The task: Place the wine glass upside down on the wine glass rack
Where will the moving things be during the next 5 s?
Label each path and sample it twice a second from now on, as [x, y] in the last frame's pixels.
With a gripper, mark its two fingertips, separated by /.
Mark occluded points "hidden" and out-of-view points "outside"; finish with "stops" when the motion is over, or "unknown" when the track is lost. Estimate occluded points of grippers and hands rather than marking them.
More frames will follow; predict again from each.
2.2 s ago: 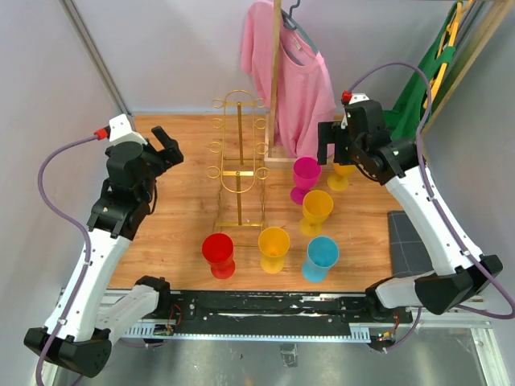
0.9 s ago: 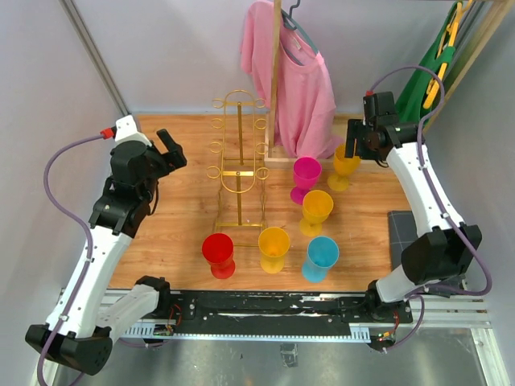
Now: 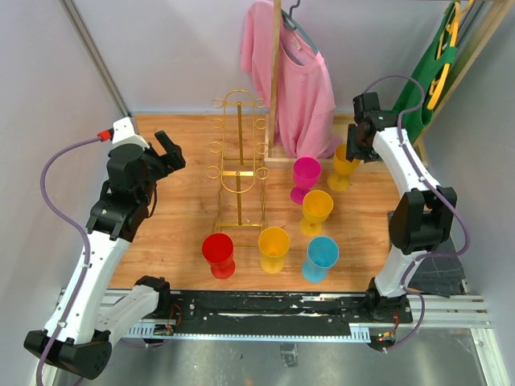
yellow plastic wine glass: [343, 167] [343, 168] [348, 163] [355, 150] [350, 119] [326, 80] [304, 51] [297, 41] [294, 50] [296, 61] [277, 67]
robot's left gripper: [147, 158]/[177, 146] [147, 158]/[176, 146] [143, 160]/[172, 148] [145, 163]/[174, 151] [143, 157]/[173, 144] [147, 136]/[176, 124] [159, 128]/[187, 118] [161, 125]/[188, 116] [178, 102]/[200, 97] [202, 92]/[203, 85] [204, 87]/[181, 86]
robot's right gripper: [353, 160]/[365, 161] [360, 162]/[362, 162] [362, 160]/[363, 160] [379, 152]/[380, 152] [375, 121]/[376, 121] [363, 75]/[364, 75] [325, 49]/[326, 49] [323, 39]/[323, 39] [307, 51]/[307, 51] [308, 58]/[308, 58] [290, 65]/[290, 65]

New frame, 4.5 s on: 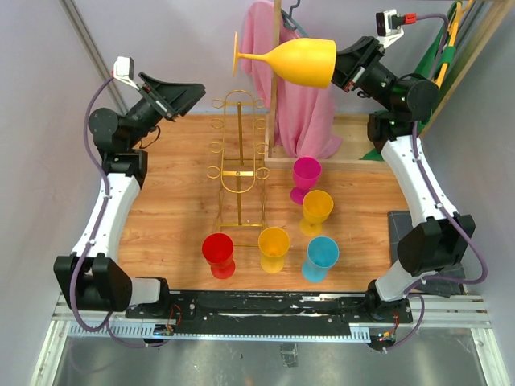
yellow plastic wine glass: [296, 62] [275, 67] [252, 75] [243, 73] [235, 70] [234, 73] [225, 68] [212, 55] [191, 46] [173, 55] [176, 73]
robot's left gripper: [203, 90]/[202, 84] [203, 88]/[179, 88] [201, 89]/[175, 87] [194, 86]/[172, 85] [189, 86]/[170, 87] [183, 87]/[179, 87] [183, 88]/[183, 88] [170, 78]/[170, 78] [154, 67]/[154, 67] [144, 70]/[144, 70] [158, 73]/[158, 73]
robot's right gripper: [308, 58]/[308, 58] [287, 66]/[287, 66] [264, 70]/[264, 70] [251, 69]/[251, 69] [244, 68]/[244, 68] [244, 67]/[244, 67] [243, 69]/[242, 69] [252, 69]/[247, 69] [269, 78]/[264, 75] [277, 98]/[274, 93] [286, 119]/[285, 110]

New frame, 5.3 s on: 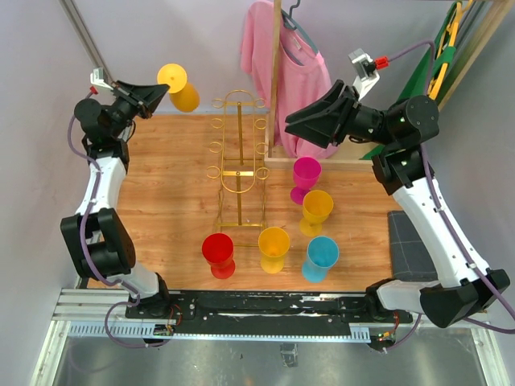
yellow plastic wine glass: [179, 87] [199, 102] [208, 106] [215, 112] [221, 117] [221, 126] stops
robot's left gripper: [167, 85]/[167, 85] [191, 94]/[191, 94] [203, 98]/[203, 98] [209, 105]/[209, 105] [215, 108]/[215, 108] [216, 112]/[217, 108] [213, 117]/[217, 108] [195, 106]/[202, 97] [187, 106]/[195, 96] stops
robot's right gripper: [286, 126]/[286, 118] [284, 129]/[284, 123] [285, 130]/[285, 123] [284, 130]/[285, 124] [284, 132]/[284, 125] [285, 136]/[286, 129] [299, 150]/[309, 145] [316, 166]/[329, 164] [317, 170]/[328, 168] [318, 169]/[323, 168] [323, 169]/[324, 169]

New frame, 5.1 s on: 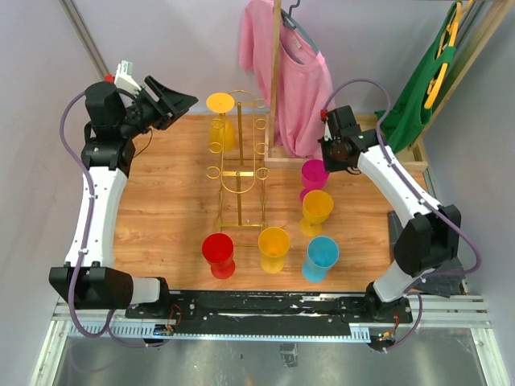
pink plastic wine glass: [314, 180] [353, 180] [375, 150] [321, 102] [264, 86] [265, 74] [258, 72] [243, 82] [234, 81] [223, 74] [211, 66]
robot's left gripper: [187, 108]/[195, 98] [187, 116]/[195, 106] [187, 116]/[193, 107] [196, 115]/[196, 106] [195, 103]/[187, 94] [192, 99]/[173, 92] [195, 94]/[170, 92] [191, 98]/[166, 98] [184, 100]/[176, 100] [182, 102]/[182, 102] [167, 90]/[167, 90]
robot's right gripper: [328, 170]/[329, 169] [371, 173]/[372, 173] [405, 152]/[406, 152] [348, 93]/[348, 93] [295, 83]/[295, 82] [287, 67]/[287, 67] [275, 67]/[275, 67] [259, 75]/[258, 75] [253, 78]/[252, 78] [250, 80]/[249, 80] [268, 83]/[261, 83]

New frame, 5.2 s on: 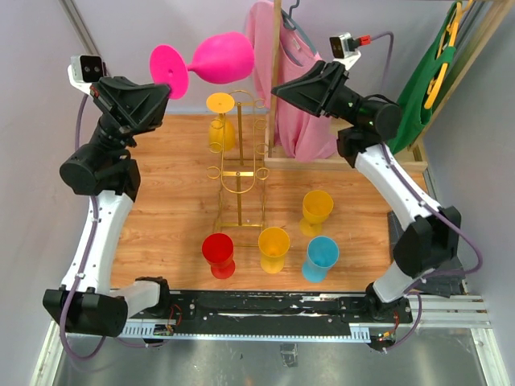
pink plastic wine glass: [205, 63] [170, 47] [181, 111] [192, 120] [201, 127] [208, 133] [213, 134] [218, 137] [219, 139] [219, 146] [214, 150]
robot's left gripper: [168, 83]/[168, 83] [164, 57]/[164, 57] [178, 105]/[178, 105] [189, 121]/[189, 121] [199, 121]/[199, 121] [205, 125]/[205, 125] [211, 126]/[211, 126] [216, 129]/[216, 129] [215, 133]/[216, 129] [212, 142]/[215, 135] [199, 140]/[203, 134]
robot's right gripper: [278, 91]/[272, 89] [293, 118]/[291, 112] [293, 126]/[293, 121] [291, 128]/[292, 123] [290, 127]/[291, 123] [290, 127]/[291, 123] [290, 128]/[291, 124] [289, 128]/[291, 124] [289, 131]/[291, 126] [301, 155]/[309, 152] [323, 190]/[334, 188]

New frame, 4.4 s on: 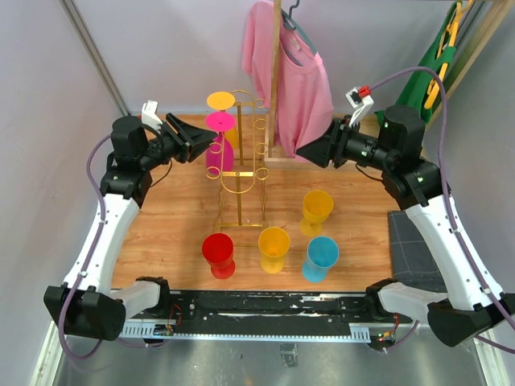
yellow plastic wine glass: [316, 212] [316, 212] [316, 212] [316, 212] [330, 186] [348, 147] [344, 98] [286, 69] [266, 72] [254, 86] [233, 101]
robot's left gripper: [213, 141]/[216, 134] [200, 141]/[205, 135] [198, 139]/[204, 132] [197, 132]/[203, 126] [197, 131]/[203, 125] [198, 128]/[203, 122] [203, 126]/[206, 119] [209, 120]/[208, 113] [207, 113]/[196, 106] [195, 109]/[176, 108] [188, 108]/[170, 110]
robot's right gripper: [297, 150]/[305, 147] [321, 187]/[332, 185] [329, 202]/[339, 199] [329, 208]/[334, 207] [337, 205]/[338, 204] [370, 164]/[371, 164] [379, 102]/[380, 102] [302, 66]/[302, 65] [286, 72]/[286, 72] [266, 88]/[266, 88] [245, 103]/[244, 103]

